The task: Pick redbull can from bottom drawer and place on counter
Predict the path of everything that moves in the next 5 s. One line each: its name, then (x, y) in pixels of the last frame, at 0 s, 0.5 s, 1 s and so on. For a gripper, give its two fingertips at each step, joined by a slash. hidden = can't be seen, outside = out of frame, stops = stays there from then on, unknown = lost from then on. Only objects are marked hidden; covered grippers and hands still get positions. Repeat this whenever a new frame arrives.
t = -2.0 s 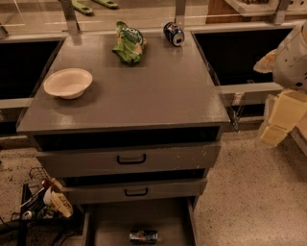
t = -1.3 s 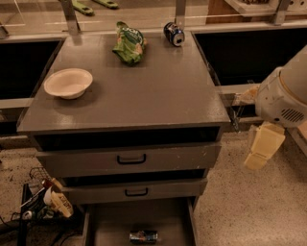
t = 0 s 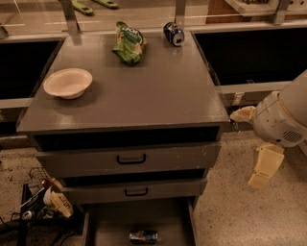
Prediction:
robot gripper: (231, 117)/(253, 187) (232, 129)/(250, 202) (227, 140)/(247, 212) (225, 143)/(241, 219) (216, 154)/(232, 227) (208, 164)/(223, 233) (207, 167)/(216, 233) (205, 169)/(211, 234) (203, 172)/(208, 237) (196, 179)/(200, 241) (190, 185)/(192, 244)

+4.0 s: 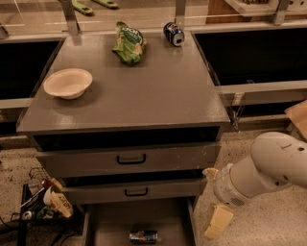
robot gripper: (203, 172)/(208, 237) (196, 179)/(200, 241) (190, 185)/(192, 244) (184, 190)/(187, 244) (180, 194)/(183, 244) (176, 195)/(177, 244) (172, 197)/(172, 244) (169, 198)/(168, 244) (166, 201)/(166, 244) (163, 207)/(163, 244) (161, 206)/(159, 244)

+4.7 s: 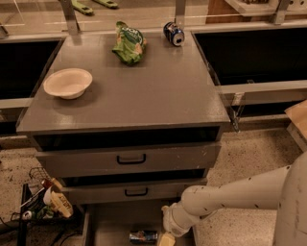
robot gripper: (162, 209)/(162, 244) (160, 205)/(157, 244) (159, 202)/(152, 244) (156, 202)/(148, 244) (153, 205)/(146, 244) (151, 208)/(145, 244) (150, 208)/(144, 244) (149, 209)/(143, 244) (149, 210)/(143, 244) stops

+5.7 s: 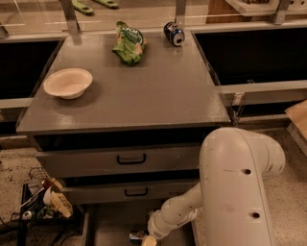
robot gripper: (150, 213)/(145, 244) (149, 214)/(144, 244) (148, 215)/(142, 244) (147, 216)/(140, 244) (148, 215)/(139, 244) (146, 219)/(138, 244) (144, 223)/(137, 244) stops

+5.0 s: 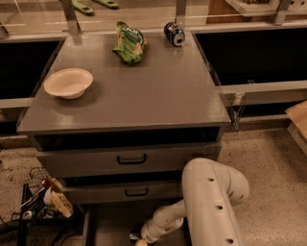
blue and silver Red Bull can: (143, 237) (143, 237) (142, 239) (142, 240) (142, 241) (144, 238) (145, 235) (148, 233) (151, 231) (153, 230) (156, 231)
robot gripper: (144, 221)/(137, 244) (144, 225)/(136, 244) (143, 230)/(137, 244) (143, 233)/(137, 244) (144, 234)/(138, 244) (145, 231)/(139, 244) (146, 228)/(140, 242) (149, 225)/(143, 240) (151, 223)/(145, 238) (153, 222)/(147, 238) (155, 222)/(149, 239)

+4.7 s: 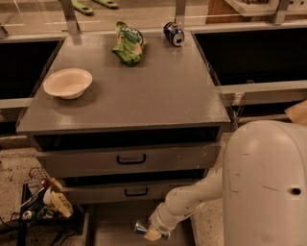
blue and silver Red Bull can: (153, 231) (157, 231) (162, 232) (165, 230) (167, 224) (167, 218) (167, 215) (170, 208) (173, 196) (176, 183) (180, 167)
robot gripper: (153, 222)/(147, 238) (157, 222)/(151, 239) (161, 222)/(155, 240) (164, 220)/(159, 238) (165, 213)/(160, 233) (165, 207)/(161, 227) (165, 203)/(160, 224) (167, 194)/(162, 217) (169, 182)/(165, 207) (172, 169)/(168, 195) (174, 152)/(171, 179)

